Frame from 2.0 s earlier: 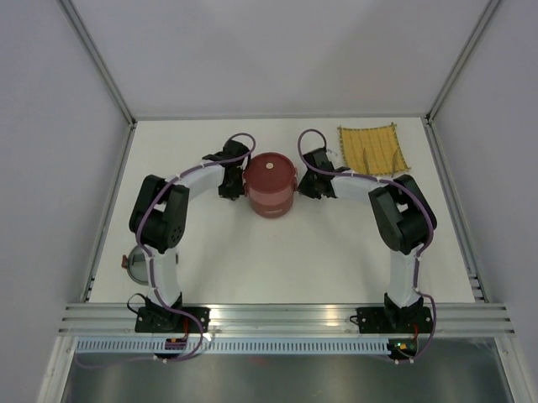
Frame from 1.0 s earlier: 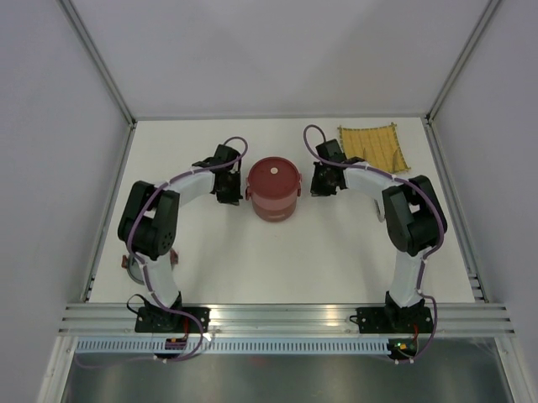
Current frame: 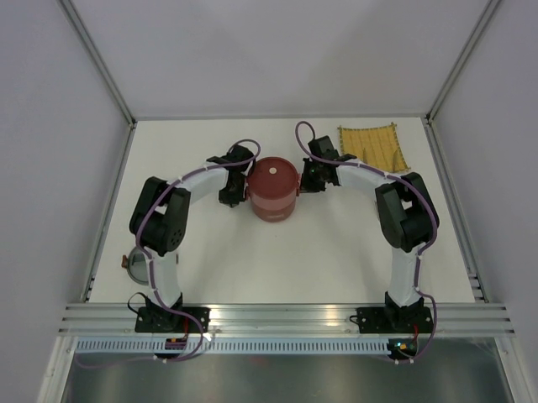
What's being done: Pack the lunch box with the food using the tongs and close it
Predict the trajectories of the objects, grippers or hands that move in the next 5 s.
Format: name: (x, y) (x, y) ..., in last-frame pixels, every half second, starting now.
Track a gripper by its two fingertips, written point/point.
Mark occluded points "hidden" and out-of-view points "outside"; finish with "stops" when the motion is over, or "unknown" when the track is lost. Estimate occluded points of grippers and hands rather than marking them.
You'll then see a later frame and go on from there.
red round lunch box: (272, 189) (272, 189) (272, 187) (272, 185) (272, 183) (272, 182) (273, 177) (272, 171) stops
robot's left gripper: (232, 206)/(232, 206) (232, 206)/(232, 206) (233, 203)/(233, 203) (233, 203)/(233, 203) (234, 203)/(234, 203) (236, 202)/(236, 202) (236, 198)/(236, 198) (247, 186)/(247, 186) (245, 202)/(245, 202) (220, 173)/(220, 173) (244, 153)/(244, 153)
robot's right gripper: (299, 191)/(299, 191) (299, 191)/(299, 191) (297, 192)/(297, 192) (297, 190)/(297, 190) (297, 189)/(297, 189) (297, 189)/(297, 189) (298, 188)/(298, 188) (297, 191)/(297, 191) (288, 192)/(288, 192) (306, 173)/(306, 173) (298, 164)/(298, 164)

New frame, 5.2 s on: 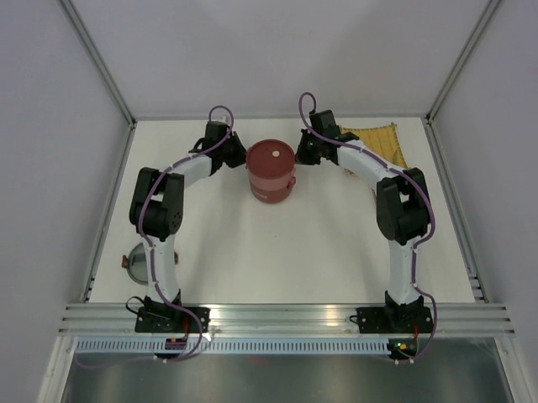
red round lunch box: (271, 171) (279, 180) (288, 188) (288, 188) (288, 188) (288, 187) (289, 185) (290, 183) (276, 189) (266, 193) (266, 193)
robot's left gripper: (253, 159)/(253, 159) (259, 192)/(259, 192) (239, 196)/(239, 196) (246, 205)/(246, 205) (249, 198)/(249, 198) (250, 196)/(250, 196) (251, 194)/(251, 194) (253, 193)/(253, 193) (246, 193)/(246, 193) (225, 203)/(225, 203) (149, 203)/(173, 186)
robot's right gripper: (293, 161)/(293, 161) (292, 161)/(292, 161) (321, 157)/(321, 157) (318, 185)/(318, 185) (312, 180)/(312, 180) (309, 180)/(309, 180) (311, 177)/(311, 177) (312, 175)/(312, 175) (309, 181)/(309, 181) (308, 190)/(308, 190) (326, 179)/(326, 179)

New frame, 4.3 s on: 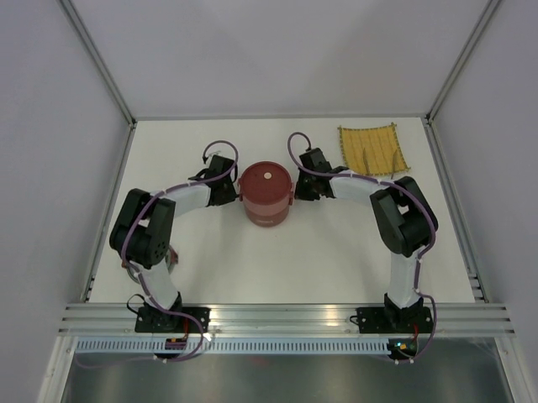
transparent lid with red latches: (150, 261) (150, 261) (150, 261) (150, 261) (150, 261) (150, 261) (151, 245) (164, 195) (252, 167) (276, 170) (266, 177)
robot's left gripper: (231, 198)/(231, 198) (178, 203)/(195, 193) (141, 238)/(162, 218) (144, 258)/(158, 234) (149, 263)/(155, 238) (150, 270)/(152, 250) (145, 258)/(145, 252) (156, 194)/(158, 186) (258, 160)/(262, 153) (270, 168)/(273, 160) (258, 177)/(261, 170)
robot's right gripper: (297, 196)/(297, 196) (324, 174)/(324, 174) (325, 193)/(328, 194) (324, 201)/(327, 202) (320, 180)/(322, 181) (324, 177)/(325, 177) (330, 179)/(331, 180) (343, 183)/(344, 183) (339, 163)/(341, 164) (331, 155)/(336, 156) (304, 156)/(316, 157)

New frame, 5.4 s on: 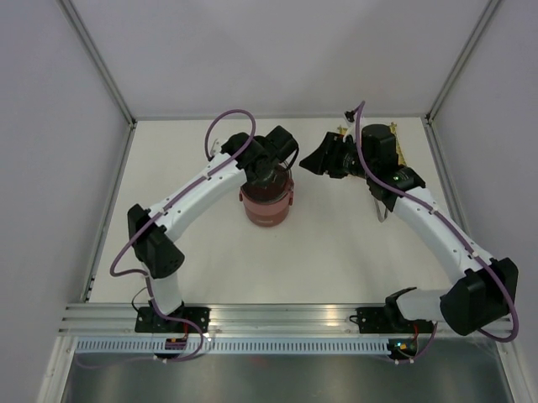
robot's left gripper: (261, 179)/(264, 171) (258, 182)/(266, 163) (202, 171)/(227, 152) (221, 166)/(245, 166) (231, 161)/(242, 163) (230, 161)/(243, 164) (226, 162)/(243, 165) (226, 168)/(242, 172) (224, 180)/(233, 182) (221, 174)/(234, 176) (228, 176)/(241, 178)
robot's right gripper: (301, 163)/(314, 164) (300, 169)/(314, 171) (301, 172)/(314, 174) (286, 190)/(300, 192) (285, 187)/(299, 188) (291, 186)/(296, 187) (292, 176)/(294, 176) stops

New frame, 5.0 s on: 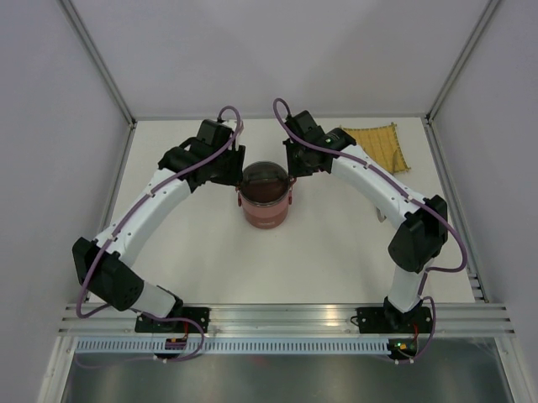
red round lunch box: (264, 195) (266, 196) (268, 197) (269, 197) (268, 197) (266, 189) (266, 186) (269, 184) stops
transparent lid with red latches: (264, 184) (265, 184) (267, 184) (268, 185) (267, 185) (265, 176) (265, 172) (268, 170) stops
robot's left gripper: (229, 176)/(242, 179) (228, 177)/(235, 178) (230, 176)/(233, 177) (235, 183)/(237, 183) (224, 181)/(231, 180) (229, 186)/(233, 185) (230, 187)/(233, 186) (225, 182)/(231, 180) (207, 176)/(215, 174) (222, 181)/(222, 181) (232, 184)/(232, 184)
robot's right gripper: (292, 175)/(293, 175) (293, 177)/(294, 177) (296, 180)/(297, 180) (298, 183)/(299, 183) (298, 180)/(299, 181) (292, 161)/(293, 161) (289, 155)/(290, 155) (292, 158)/(293, 158) (299, 158)/(300, 158) stops

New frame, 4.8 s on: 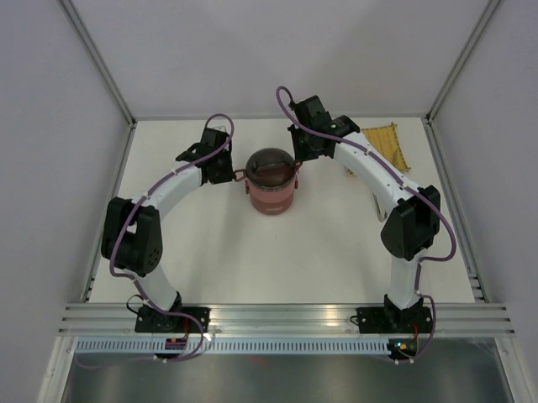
red round lunch box: (272, 183) (272, 183) (272, 183) (272, 183) (273, 183) (274, 183) (274, 183) (274, 182) (273, 179) (269, 173) (266, 173)
transparent lid with red latches: (271, 169) (271, 169) (271, 168) (272, 169) (272, 169) (273, 170) (273, 170) (274, 169) (273, 165) (269, 160) (265, 159)
robot's left gripper: (230, 179)/(230, 179) (235, 189)/(235, 189) (236, 183)/(236, 183) (218, 175)/(220, 175) (220, 166)/(226, 165) (230, 160)/(237, 159) (227, 171)/(229, 171) (236, 177)/(236, 177) (240, 184)/(241, 184) (222, 196)/(222, 196) (229, 179)/(229, 179)
robot's right gripper: (299, 158)/(300, 158) (298, 158)/(299, 158) (298, 158)/(299, 158) (301, 161)/(302, 161) (303, 165)/(304, 165) (303, 165)/(304, 165) (303, 164)/(304, 164) (302, 164)/(303, 164) (297, 151)/(298, 150) (285, 138)/(285, 137) (290, 148)/(290, 148)

